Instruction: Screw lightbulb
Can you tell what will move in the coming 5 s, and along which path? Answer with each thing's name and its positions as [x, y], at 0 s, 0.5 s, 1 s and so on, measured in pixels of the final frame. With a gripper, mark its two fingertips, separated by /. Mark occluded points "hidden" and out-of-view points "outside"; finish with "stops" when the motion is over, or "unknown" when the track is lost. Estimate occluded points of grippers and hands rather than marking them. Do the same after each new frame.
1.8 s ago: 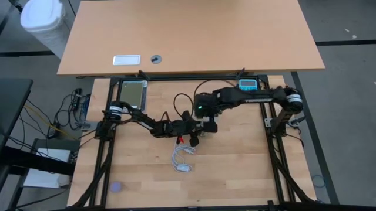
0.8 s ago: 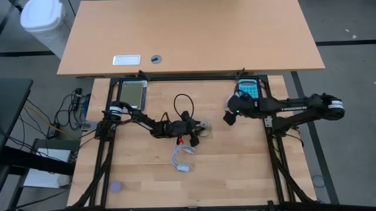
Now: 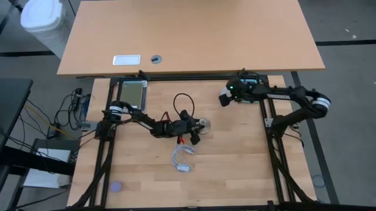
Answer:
white light bulb: [225, 94] [220, 93] [218, 94] [216, 94] [217, 101] [217, 106] [216, 106] [215, 105] [213, 104] [212, 106] [209, 111]
robot's right gripper: [223, 98]/[233, 94] [217, 99]/[227, 94] [217, 98]/[224, 94] [217, 98]/[220, 95] [219, 103]/[222, 101] [222, 110]/[224, 108] [218, 112]/[224, 105] [214, 109]/[219, 103] [214, 109]/[217, 105] [211, 109]/[214, 105] [208, 116]/[210, 111]

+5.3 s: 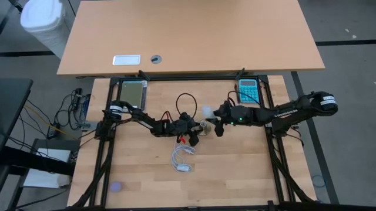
white light bulb: [208, 113] [208, 117] [208, 121] [208, 121] [207, 121] [207, 121] [207, 120] [207, 120] [203, 122] [200, 124] [201, 125]
robot's left gripper: [200, 125]/[203, 131] [200, 125]/[203, 131] [202, 130]/[204, 136] [196, 128]/[198, 137] [192, 122]/[194, 131] [192, 118]/[195, 128] [193, 115]/[197, 124] [193, 115]/[196, 124] [192, 112]/[196, 122] stops
robot's right gripper: [206, 119]/[208, 114] [209, 120]/[210, 115] [204, 125]/[205, 120] [204, 126]/[205, 121] [204, 126]/[205, 121] [204, 124]/[205, 119] [203, 123]/[204, 118] [203, 124]/[204, 118] [198, 125]/[199, 119] [195, 129]/[196, 124] [196, 128]/[197, 123]

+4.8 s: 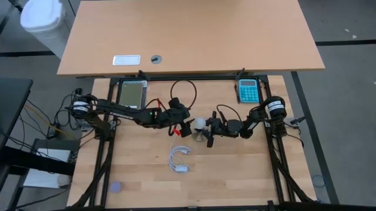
robot's left gripper: [191, 110]/[195, 119] [192, 112]/[196, 121] [189, 121]/[192, 130] [191, 130]/[194, 139] [196, 128]/[199, 137] [196, 128]/[199, 137] [199, 124]/[202, 133] [203, 126]/[205, 133] [202, 125]/[205, 132] stops

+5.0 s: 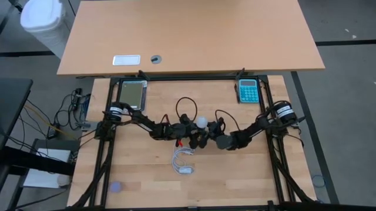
robot's right gripper: [197, 129]/[200, 125] [197, 133]/[202, 125] [199, 133]/[205, 122] [201, 129]/[206, 119] [201, 131]/[206, 120] [206, 133]/[209, 119] [203, 134]/[204, 120] [201, 134]/[200, 122] [202, 132]/[201, 121] [203, 132]/[202, 122] [205, 130]/[204, 122]

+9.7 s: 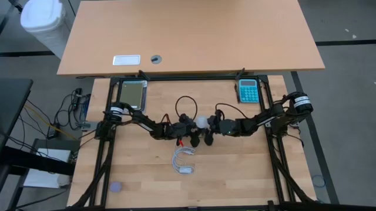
white light bulb: [201, 123] [202, 125] [203, 128] [204, 132] [204, 134] [204, 134] stops
round metal lamp socket: [201, 131] [202, 131] [202, 133] [203, 137] [203, 139] [203, 139] [203, 139] stops
robot's left gripper: [200, 123]/[204, 128] [201, 124]/[204, 129] [203, 127]/[205, 133] [204, 133]/[205, 140] [204, 134]/[205, 141] [204, 135]/[205, 141] [203, 131]/[205, 137] stops
robot's right gripper: [197, 129]/[200, 123] [198, 134]/[200, 122] [201, 135]/[201, 123] [204, 140]/[201, 130] [202, 143]/[199, 134] [201, 141]/[199, 135] [199, 137]/[198, 131] [199, 132]/[201, 127] [197, 134]/[200, 128] [198, 138]/[202, 126] [207, 140]/[208, 126]

